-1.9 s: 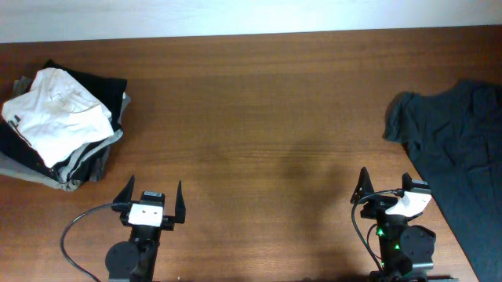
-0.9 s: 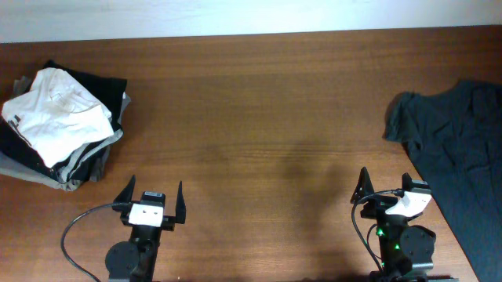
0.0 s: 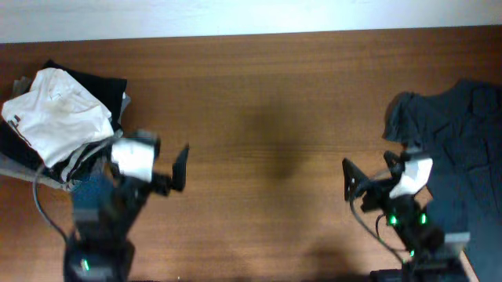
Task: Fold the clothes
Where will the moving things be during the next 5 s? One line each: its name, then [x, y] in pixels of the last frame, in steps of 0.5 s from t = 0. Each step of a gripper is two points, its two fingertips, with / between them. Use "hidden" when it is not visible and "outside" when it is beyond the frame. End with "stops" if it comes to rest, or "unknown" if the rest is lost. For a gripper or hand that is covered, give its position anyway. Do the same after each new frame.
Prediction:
dark green t-shirt: [464, 157] [464, 157] [442, 161] [420, 166] [359, 168] [321, 168] [317, 168] [286, 162] [274, 159] [277, 158] [279, 156]
robot's left gripper: [135, 132]/[181, 144] [141, 88]/[183, 96] [144, 90]/[185, 98] [142, 91]/[184, 99] [124, 97]/[168, 103] [199, 106]/[208, 108] [228, 136]/[228, 136] [176, 134]/[176, 134] [167, 136]/[167, 136] stops
robot's right gripper: [346, 159]/[385, 153] [369, 95]/[404, 107] [399, 117]/[424, 133] [325, 126]/[325, 126] [232, 169]/[249, 159] [326, 123]/[352, 124] [359, 126]/[387, 135] [366, 137]/[393, 147] [355, 192]/[383, 203] [377, 180]/[378, 180] [405, 105]/[405, 105]

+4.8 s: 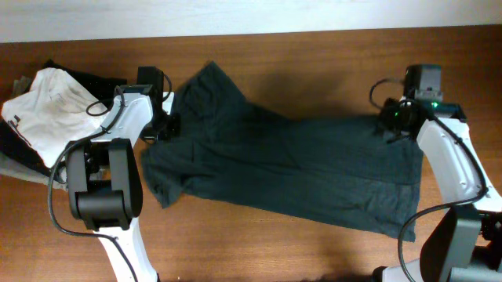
dark green t-shirt: [279, 157] [280, 156] [280, 155] [281, 154] [281, 154] [281, 153] [280, 150] [280, 147] [279, 146] [278, 146] [275, 146]
robot's left gripper: [166, 136]/[167, 136] [169, 137]/[173, 137] [220, 120]/[230, 124] [227, 126]/[227, 126] [231, 86]/[231, 86] [230, 63]/[239, 66] [223, 94]/[232, 96] [239, 50]/[239, 50] [249, 49]/[267, 57] [182, 82]/[186, 82] [171, 103]/[171, 103]
robot's right gripper: [394, 119]/[394, 119] [399, 103]/[424, 114] [375, 128]/[400, 141] [371, 135]/[397, 149] [371, 132]/[397, 147] [371, 134]/[397, 149] [370, 136]/[398, 150] [370, 135]/[398, 150] [370, 135]/[398, 150] [371, 133]/[398, 148] [374, 125]/[402, 139]

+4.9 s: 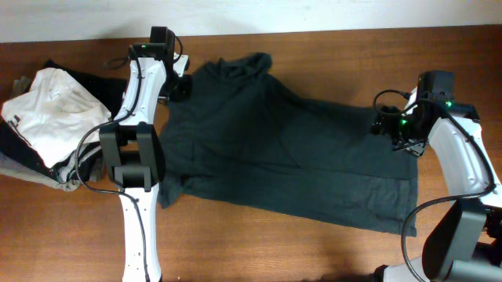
dark green t-shirt: [277, 146] [266, 144] [264, 143] [265, 141] [265, 141] [265, 141] [265, 141] [265, 141] [269, 143] [277, 147] [278, 148]
robot's left gripper: [180, 99]/[180, 99] [151, 109]/[151, 109] [152, 109]/[152, 109] [152, 108]/[152, 108] [164, 86]/[168, 86] [194, 71]/[202, 73] [192, 73]/[202, 75] [190, 60]/[194, 60] [185, 77]/[197, 79] [186, 77]/[198, 80] [209, 75]/[216, 79]
robot's right gripper: [372, 128]/[400, 142] [374, 120]/[393, 130] [377, 114]/[383, 117] [402, 95]/[409, 99] [387, 137]/[396, 144] [411, 159]/[413, 160] [419, 166]/[423, 169] [411, 162]/[417, 167] [392, 162]/[397, 167] [413, 181]/[417, 184] [415, 177]/[422, 182]

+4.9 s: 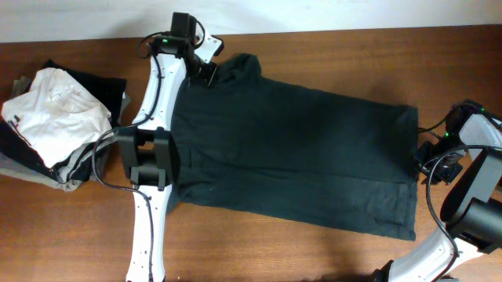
dark green t-shirt: [278, 148] [278, 148] [278, 148] [278, 148] [278, 147] [278, 146] [278, 146] [281, 146] [292, 142] stops
robot's left gripper: [205, 74]/[216, 78] [212, 59]/[212, 59] [207, 72]/[216, 76] [211, 63]/[211, 63] [198, 39]/[214, 45] [152, 47]/[175, 54] [129, 58]/[156, 61] [174, 123]/[183, 123] [173, 131]/[188, 132] [178, 134]/[195, 135] [207, 167]/[222, 171]
robot's right gripper: [415, 177]/[422, 182] [415, 177]/[422, 182] [415, 177]/[422, 183] [414, 177]/[423, 183] [412, 175]/[422, 183] [407, 158]/[417, 166] [407, 155]/[419, 165] [391, 164]/[391, 164] [413, 147]/[417, 150] [426, 127]/[441, 141] [412, 150]/[428, 164]

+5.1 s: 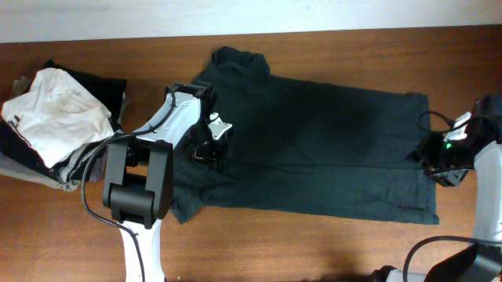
dark green t-shirt: [292, 142] [292, 142] [292, 141] [292, 141] [293, 139] [293, 138] [290, 138] [276, 141] [278, 136] stops
robot's left gripper: [209, 168]/[220, 171] [213, 156]/[213, 156] [214, 147]/[214, 147] [214, 146]/[214, 146] [214, 143]/[216, 144] [176, 146]/[186, 148] [181, 177]/[182, 177] [145, 168]/[150, 167] [142, 158]/[154, 156] [156, 170]/[168, 169] [161, 173]/[174, 171]
robot's right gripper: [407, 157]/[424, 171] [416, 168]/[435, 186] [421, 177]/[435, 195] [419, 171]/[421, 174] [442, 165]/[443, 165] [425, 177]/[437, 190] [418, 188]/[430, 202] [408, 200]/[423, 215] [418, 190]/[418, 190] [416, 173]/[430, 189] [406, 182]/[420, 198]

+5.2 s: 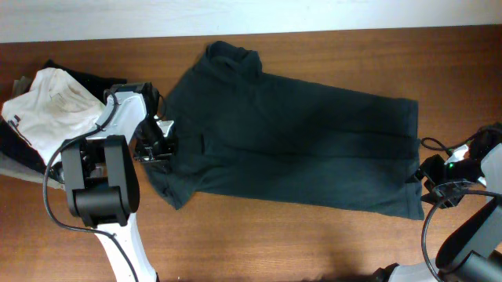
dark green t-shirt: [279, 136] [279, 136] [280, 135] [282, 135] [281, 135] [280, 135] [279, 135] [278, 135] [283, 136] [289, 139] [291, 139]
robot's left gripper: [166, 171]/[170, 170] [159, 158]/[172, 157] [166, 153]/[166, 153] [171, 118]/[171, 118] [157, 132]/[181, 134] [156, 169]/[171, 169] [157, 167]/[157, 167] [153, 166]/[153, 166] [146, 155]/[155, 155] [151, 175]/[163, 173] [167, 180]/[168, 180]
robot's right gripper: [406, 181]/[420, 197] [406, 181]/[421, 197] [406, 180]/[421, 197] [406, 181]/[420, 197] [407, 184]/[426, 203] [405, 196]/[423, 217] [405, 193]/[425, 215] [400, 218]/[407, 227] [423, 222]/[423, 222] stops

